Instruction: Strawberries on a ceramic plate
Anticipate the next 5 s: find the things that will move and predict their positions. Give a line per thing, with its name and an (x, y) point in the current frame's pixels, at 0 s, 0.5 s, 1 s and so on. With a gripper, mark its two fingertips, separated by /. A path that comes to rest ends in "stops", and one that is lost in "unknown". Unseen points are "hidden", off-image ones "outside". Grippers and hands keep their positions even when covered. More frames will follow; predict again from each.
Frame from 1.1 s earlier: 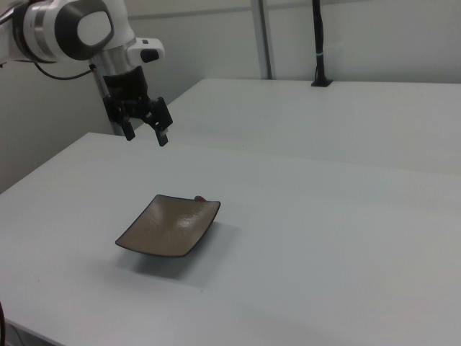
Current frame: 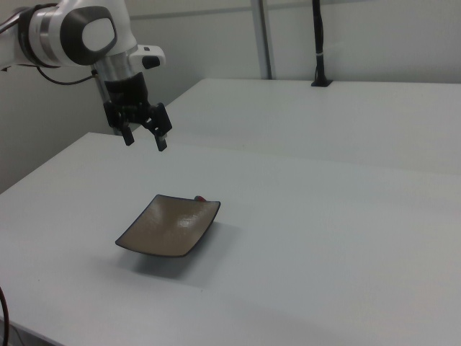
red strawberry: (201, 202) (201, 202) (201, 202) (201, 202) (201, 202) (201, 202) (201, 202) (202, 202) (203, 202) (198, 194) (183, 171)
gripper: (162, 149)/(133, 144) (175, 145)/(146, 139) (194, 151)/(167, 145) (213, 169)/(186, 163) (215, 186)/(189, 181) (215, 195)/(189, 191) (215, 198)/(191, 194) (215, 203)/(195, 200) (210, 204)/(201, 203) (210, 191)/(201, 190) (199, 153)/(190, 152)

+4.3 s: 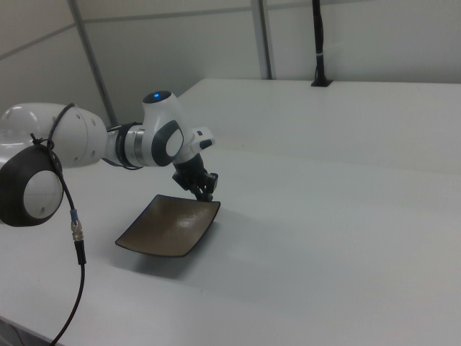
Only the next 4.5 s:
red strawberry: (203, 202) (188, 179) (173, 156) (160, 180) (156, 211) (166, 225) (172, 229) (177, 231) stops
gripper: (210, 200)/(201, 199) (205, 161)/(196, 160) (182, 150)/(172, 149) (164, 180)/(154, 179) (162, 216)/(152, 215) (173, 227)/(163, 226) (179, 226)/(161, 224) (170, 185)/(142, 181) (149, 146)/(122, 140) (158, 144)/(130, 139)

